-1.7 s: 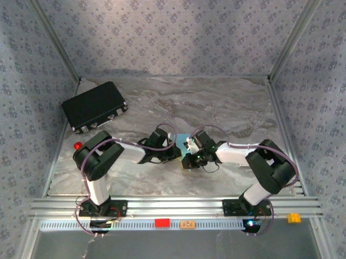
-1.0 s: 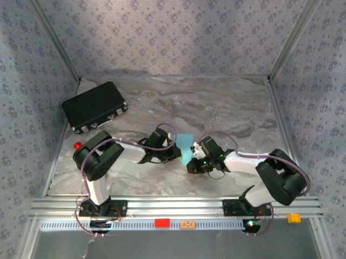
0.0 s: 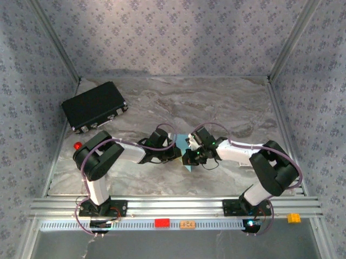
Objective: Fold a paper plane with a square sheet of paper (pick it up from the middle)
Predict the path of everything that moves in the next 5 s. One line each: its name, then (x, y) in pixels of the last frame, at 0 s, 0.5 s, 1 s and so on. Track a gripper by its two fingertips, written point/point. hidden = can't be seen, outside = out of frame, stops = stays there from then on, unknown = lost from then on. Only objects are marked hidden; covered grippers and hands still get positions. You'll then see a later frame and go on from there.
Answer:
robot's left gripper: (182, 155)/(182, 155) (183, 152)/(184, 152) (185, 158)/(185, 158) (181, 153)/(181, 153) (175, 148)/(175, 148) (174, 144)/(175, 144) (180, 153)/(180, 153) (180, 153)/(180, 153) (181, 153)/(181, 153) (181, 153)/(181, 153) (175, 155)/(179, 153)
robot's right gripper: (183, 163)/(183, 163) (187, 165)/(187, 165) (187, 165)/(188, 165) (188, 165)/(188, 165) (188, 165)/(188, 165) (189, 165)/(189, 165) (189, 164)/(189, 164) (183, 161)/(183, 161) (188, 167)/(189, 167) (197, 169)/(198, 169) (198, 155)/(205, 156)

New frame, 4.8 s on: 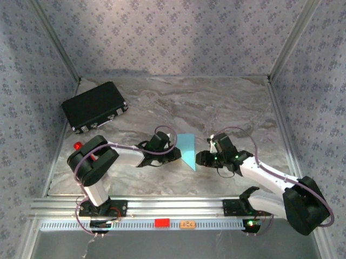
robot's left gripper: (179, 156)/(180, 155) (169, 147)/(174, 145) (166, 150)/(172, 146) (169, 151)/(176, 147) (173, 147)/(180, 143) (178, 144)/(182, 141) (174, 143)/(174, 143) (174, 142)/(175, 141) stops
robot's right gripper: (196, 160)/(203, 161) (198, 150)/(205, 152) (189, 150)/(194, 151) (192, 149)/(192, 149) (192, 148)/(193, 148) (194, 148)/(195, 149) (195, 145)/(201, 145) (188, 158)/(196, 153) (184, 163)/(190, 155) stops

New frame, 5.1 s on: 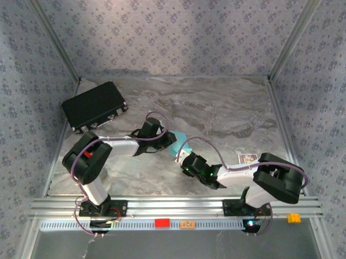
robot's left gripper: (175, 141)/(176, 140) (176, 140)/(178, 139) (176, 140)/(177, 139) (173, 140)/(177, 137) (165, 138)/(171, 134) (165, 139)/(171, 135) (169, 141)/(172, 139) (173, 141)/(175, 139) (177, 141)/(179, 140) (177, 140)/(179, 139) (182, 138)/(183, 137)
robot's right gripper: (184, 161)/(189, 155) (185, 159)/(188, 156) (186, 159)/(187, 157) (187, 157)/(187, 157) (186, 157)/(186, 157) (185, 158)/(185, 157) (186, 156)/(186, 156) (186, 154)/(186, 154) stops

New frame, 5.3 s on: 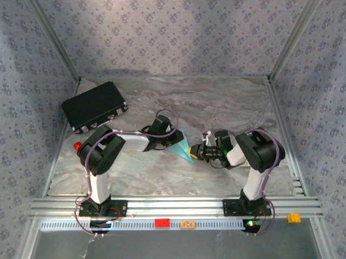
robot's right gripper: (187, 152)/(187, 152) (187, 151)/(187, 151) (187, 150)/(187, 150) (187, 150)/(187, 150) (188, 150)/(188, 151) (188, 151)/(188, 151) (188, 151)/(190, 153) (190, 153)/(190, 153) (190, 153)/(192, 155) (192, 154)/(193, 155) (194, 156)/(195, 157)

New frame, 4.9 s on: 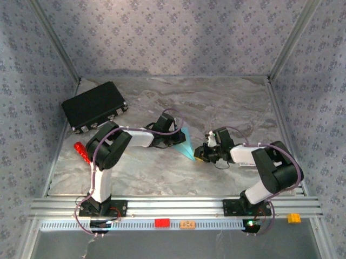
robot's right gripper: (193, 156)/(195, 156) (194, 156)/(195, 157) (192, 148)/(192, 149) (184, 151)/(184, 151) (187, 152)/(187, 152) (188, 153)/(188, 153) (192, 156)/(192, 156) (196, 161)/(196, 161) (199, 163)/(199, 163) (189, 148)/(189, 148) (185, 147)/(185, 147)

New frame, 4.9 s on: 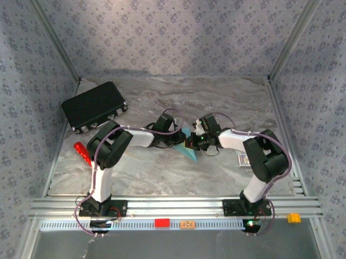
robot's left gripper: (186, 141)/(186, 140) (186, 140)/(187, 140) (188, 141)/(188, 141) (186, 141)/(186, 141) (181, 133)/(181, 133) (175, 128)/(175, 128) (179, 126)/(180, 126) (186, 139)/(187, 139) stops
robot's right gripper: (185, 146)/(185, 146) (187, 149)/(187, 149) (187, 149)/(187, 149) (188, 149)/(188, 149) (188, 149)/(188, 149) (189, 150)/(189, 150) (190, 152)/(190, 152) (191, 152)/(191, 152) (185, 147)/(185, 147) (190, 154)/(190, 154) (197, 159)/(197, 159)

